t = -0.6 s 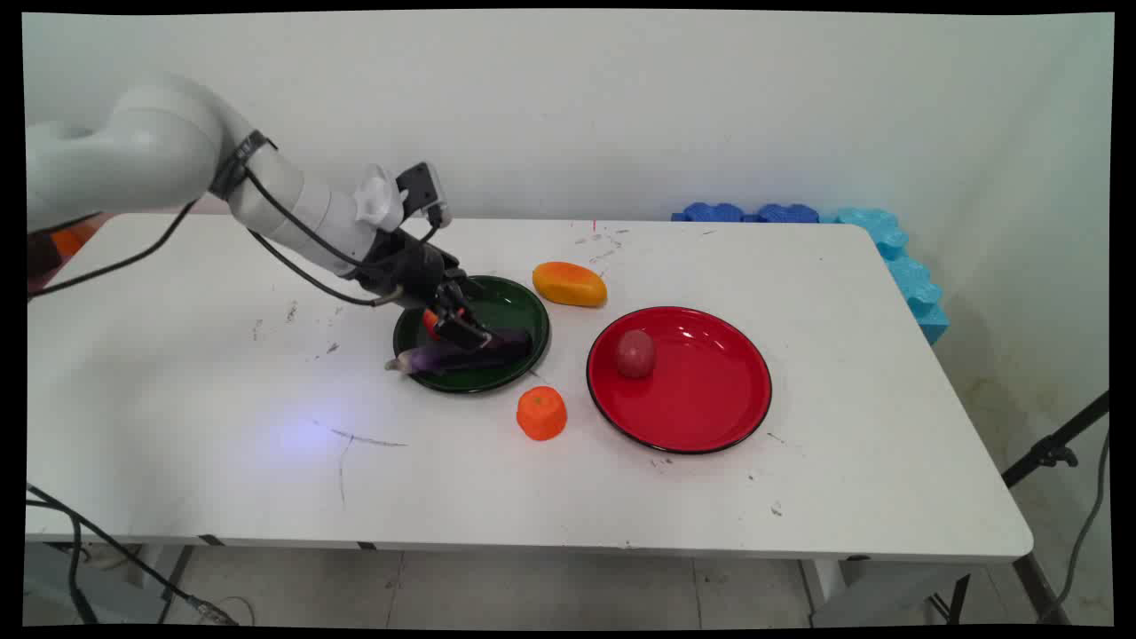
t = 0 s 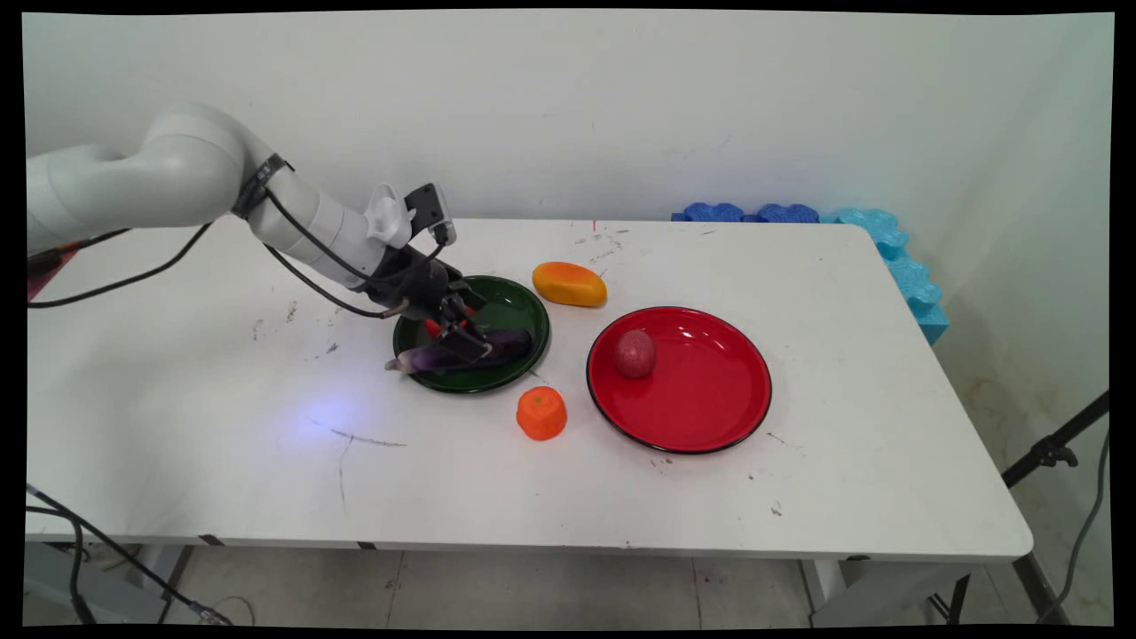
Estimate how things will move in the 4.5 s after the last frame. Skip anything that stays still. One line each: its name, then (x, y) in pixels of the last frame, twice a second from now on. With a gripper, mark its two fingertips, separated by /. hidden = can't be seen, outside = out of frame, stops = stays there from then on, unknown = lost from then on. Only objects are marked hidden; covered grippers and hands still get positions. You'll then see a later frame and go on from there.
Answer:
purple eggplant: (465, 353) (466, 353) (467, 353) (472, 344) (497, 338) (505, 380) (509, 430) (517, 453) (518, 467) (517, 474)
black robot gripper: (488, 353)/(485, 305) (490, 353)/(492, 319) (491, 353)/(500, 332) (499, 342)/(508, 322) (527, 333)/(539, 314) (537, 380)/(552, 358) (540, 435)/(559, 412) (543, 461)/(564, 437) (543, 474)/(564, 449) (538, 489)/(566, 429)

